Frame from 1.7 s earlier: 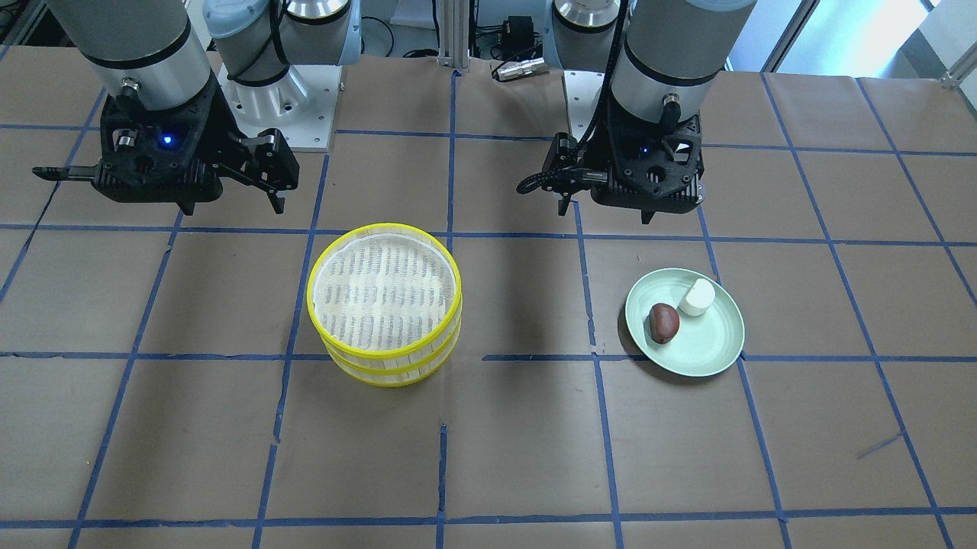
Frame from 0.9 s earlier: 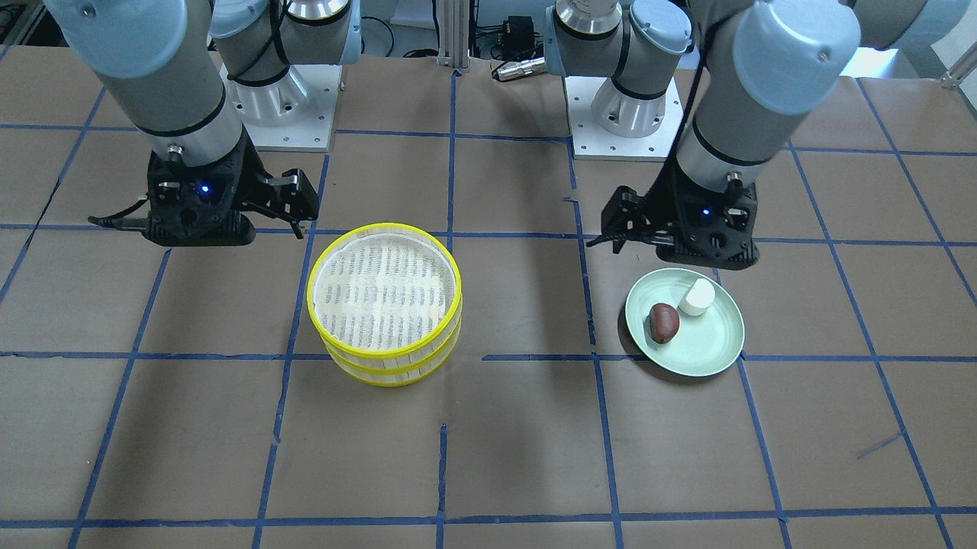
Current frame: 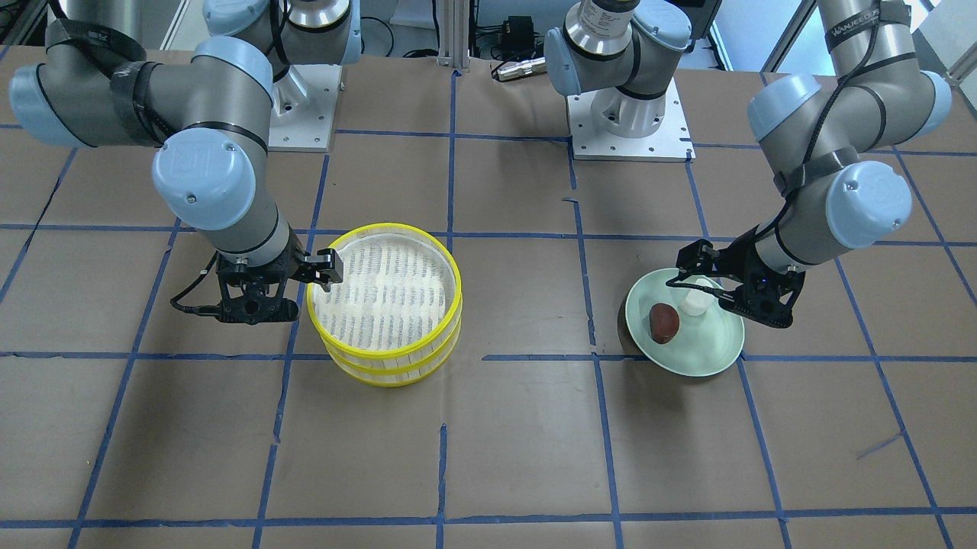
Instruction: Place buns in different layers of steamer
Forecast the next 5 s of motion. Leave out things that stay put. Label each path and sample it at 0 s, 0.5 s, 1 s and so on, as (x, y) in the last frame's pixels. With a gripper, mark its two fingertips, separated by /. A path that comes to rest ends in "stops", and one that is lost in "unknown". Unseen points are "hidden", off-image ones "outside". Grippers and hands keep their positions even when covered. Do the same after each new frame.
yellow-rimmed steamer layer: (385, 296) (379, 294) (371, 287) (333, 270) (282, 249) (248, 235) (243, 231) (243, 230) (243, 229) (245, 229) (287, 243)
white bun: (698, 297) (698, 297) (698, 297) hidden hidden hidden (458, 296) hidden hidden hidden hidden
robot's left gripper: (731, 294)/(681, 276) (733, 298)/(685, 280) (725, 298)/(682, 281) (709, 298)/(683, 287) (700, 297)/(696, 296) (641, 306)/(637, 305) (480, 287)/(477, 286) (412, 280)/(407, 278) (410, 281)/(383, 269) (417, 283)/(382, 267) (526, 324)/(481, 315)
robot's right gripper: (326, 283)/(270, 284) (325, 285)/(283, 286) (299, 282)/(293, 282) (257, 266)/(251, 266) (193, 238)/(187, 238) (163, 231)/(156, 232) (160, 230)/(154, 231) (160, 228)/(154, 229) (160, 228)/(154, 228) (161, 228)/(154, 229) (196, 234)/(189, 235)

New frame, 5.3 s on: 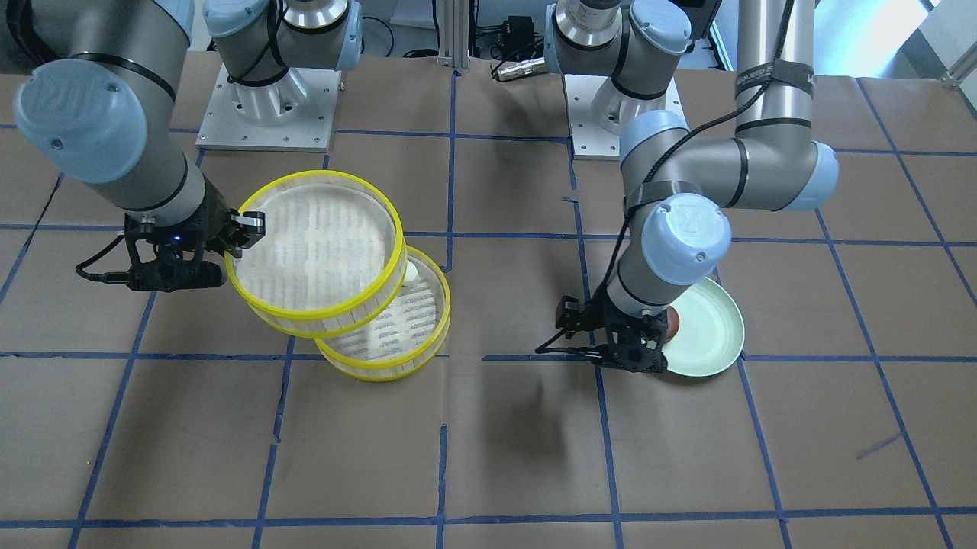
yellow-rimmed steamer layer: (316, 253) (346, 273) (368, 288) stops
reddish-brown bun: (663, 322) (663, 322) (662, 317) (662, 301) (661, 285) (643, 263) (594, 232) (500, 250) (423, 267) hidden hidden
robot's left gripper: (616, 338)/(568, 332) (683, 332)/(640, 323) (678, 323)/(641, 315) (667, 323)/(659, 321) (689, 311)/(682, 310) (643, 245)/(635, 244) (598, 225)/(590, 224) (506, 224)/(498, 223) (417, 262)/(409, 260) (411, 272)/(383, 269) (442, 264)/(378, 258)
robot's right gripper: (239, 250)/(233, 250) (287, 275)/(281, 275) (296, 280)/(291, 280) (299, 279)/(293, 279) (300, 281)/(294, 281) (303, 279)/(297, 279) (311, 282)/(282, 280) (301, 255)/(235, 250) (274, 229)/(202, 221) (263, 218)/(188, 210) (260, 205)/(184, 198)

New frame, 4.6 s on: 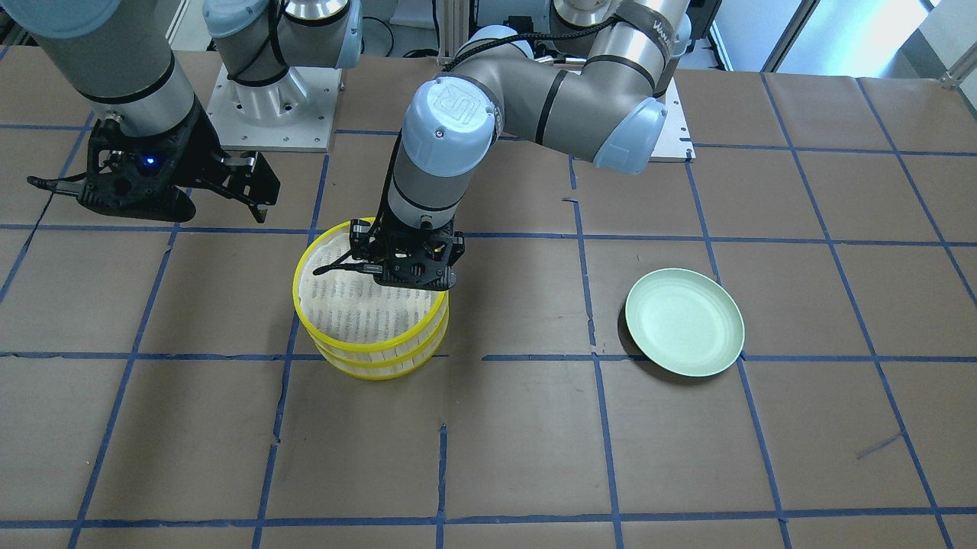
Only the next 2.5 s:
robot's left gripper: (416, 272)/(377, 268) (458, 258)/(392, 253) (587, 233)/(516, 227) (699, 221)/(625, 214) (715, 221)/(641, 217) (714, 221)/(639, 217)
robot's right gripper: (262, 215)/(187, 208) (258, 200)/(181, 193) (233, 193)/(153, 184) stops

